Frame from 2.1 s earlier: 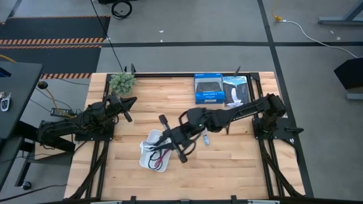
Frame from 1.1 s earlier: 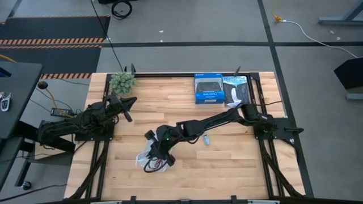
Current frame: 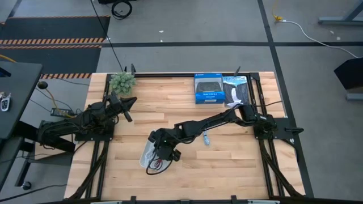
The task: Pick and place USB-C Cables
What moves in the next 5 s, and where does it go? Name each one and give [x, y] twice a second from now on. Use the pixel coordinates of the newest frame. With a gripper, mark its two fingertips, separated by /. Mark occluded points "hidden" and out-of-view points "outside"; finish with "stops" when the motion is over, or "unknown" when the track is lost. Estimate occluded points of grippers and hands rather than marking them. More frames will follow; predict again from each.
white coiled cable: [154, 152] [155, 154] [159, 154] [162, 154] [164, 155] [166, 155] [168, 154] stops
white plastic bin: [157, 151] [157, 151] [158, 150] [159, 149] [160, 150] [163, 150] stops
black coiled cable: [157, 153] [157, 153] [159, 152] [160, 151] [161, 151] [164, 152] stops
robot's right gripper: [157, 156]/[153, 153] [151, 154]/[147, 149] [160, 155]/[158, 152] [158, 153]/[156, 150] [165, 158]/[163, 156] [161, 155]/[160, 154] [164, 159]/[164, 159] [162, 153]/[162, 153] [171, 149]/[171, 149] [190, 146]/[188, 142] [201, 141]/[200, 136]

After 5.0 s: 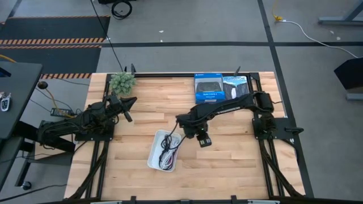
light blue bundled cable: [205, 137] [205, 137] [205, 137] [205, 137] [205, 137] [205, 137] [205, 137] hidden hidden [188, 134] [172, 146]
robot's right gripper: [201, 141]/[200, 136] [209, 136]/[208, 130] [206, 138]/[207, 130] [204, 137]/[206, 129] [208, 141]/[210, 134] [205, 143]/[208, 137] [203, 140]/[206, 133] [205, 137]/[205, 132] [205, 136]/[205, 135] [189, 136]/[189, 135] [176, 147]/[175, 145]

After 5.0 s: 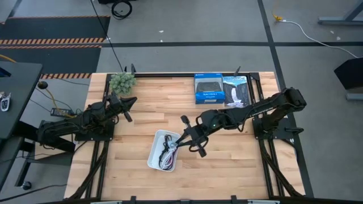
light blue bundled cable: [172, 146] [167, 154] [161, 163] [158, 163] [157, 158] [157, 156] stops
robot's right gripper: [176, 147]/[175, 145] [172, 156]/[171, 154] [163, 167]/[162, 165] [158, 160]/[156, 158] [159, 156]/[158, 154] [162, 152]/[160, 150] [163, 153]/[158, 149] [161, 147]/[157, 143] [152, 143]/[149, 138] [151, 129]/[150, 121] [168, 101]/[170, 92]

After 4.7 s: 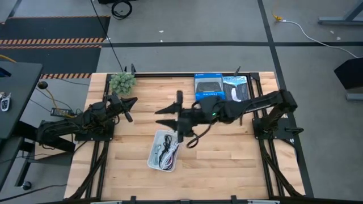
robot's right gripper: [155, 121]/[155, 113] [182, 83]/[186, 74] [205, 75]/[208, 66] [227, 71]/[230, 62] [238, 75]/[240, 67] [237, 87]/[239, 80] [232, 98]/[233, 95] [232, 106]/[232, 105] [230, 115]/[230, 115] [227, 122]/[227, 121] [227, 121]/[227, 121]

